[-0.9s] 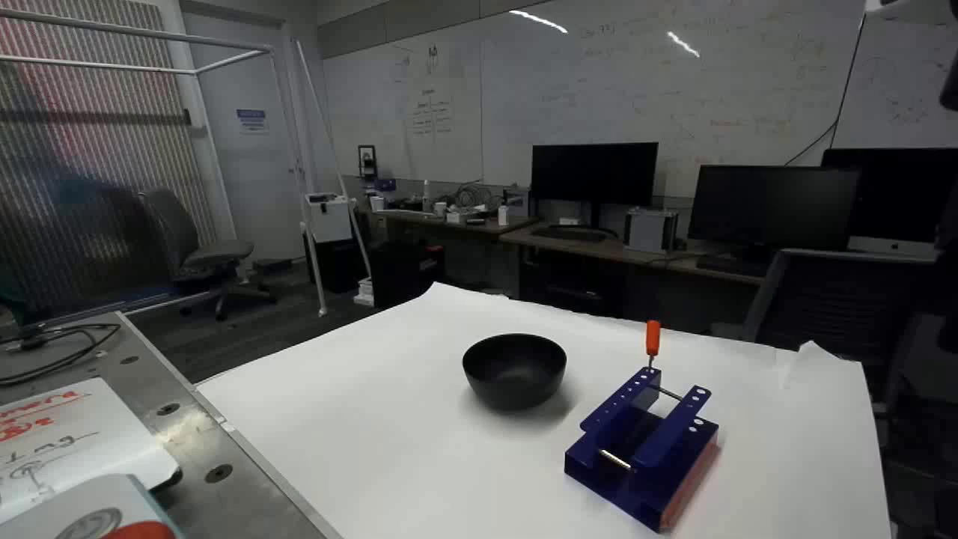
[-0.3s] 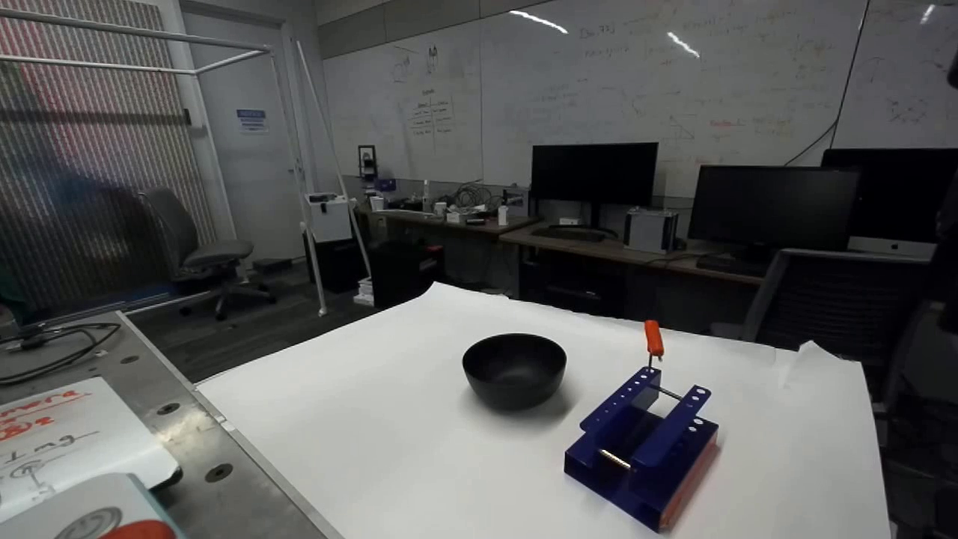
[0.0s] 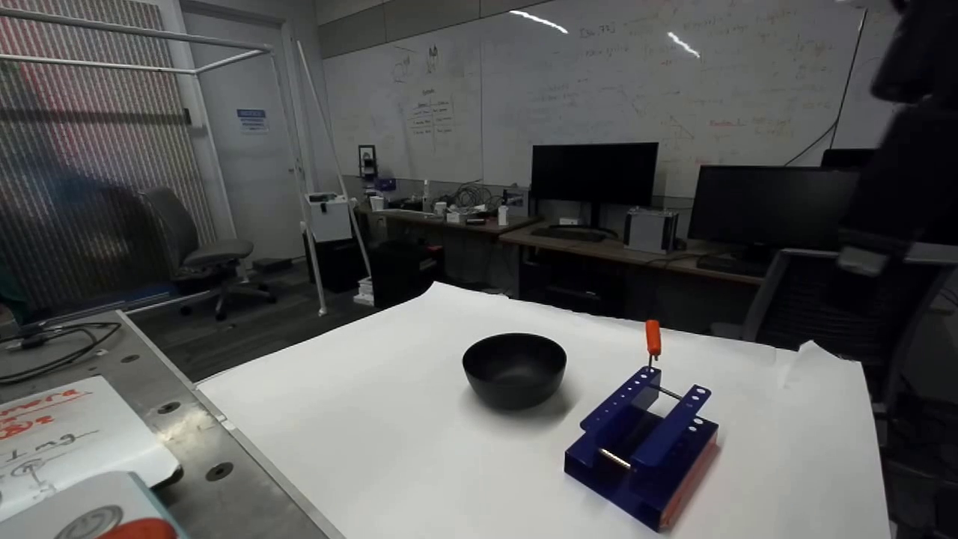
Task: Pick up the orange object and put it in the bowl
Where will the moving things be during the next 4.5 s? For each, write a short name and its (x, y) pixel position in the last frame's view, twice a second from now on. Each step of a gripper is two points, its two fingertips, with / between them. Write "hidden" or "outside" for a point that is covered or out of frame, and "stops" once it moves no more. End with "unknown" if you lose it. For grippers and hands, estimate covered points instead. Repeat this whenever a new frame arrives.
orange-handled screwdriver: (653, 352) (653, 352) (652, 343) (652, 331) (651, 318) (609, 290) (558, 266) (545, 309) (532, 352) (521, 386)
black robot gripper: (841, 311)/(913, 322) (686, 299)/(759, 302) (637, 294)/(699, 295) (641, 292)/(686, 294) (644, 291)/(673, 294) (609, 268)/(631, 274) (563, 246)/(586, 255) (543, 283)/(578, 296) (522, 319)/(569, 337) (506, 349)/(563, 370)

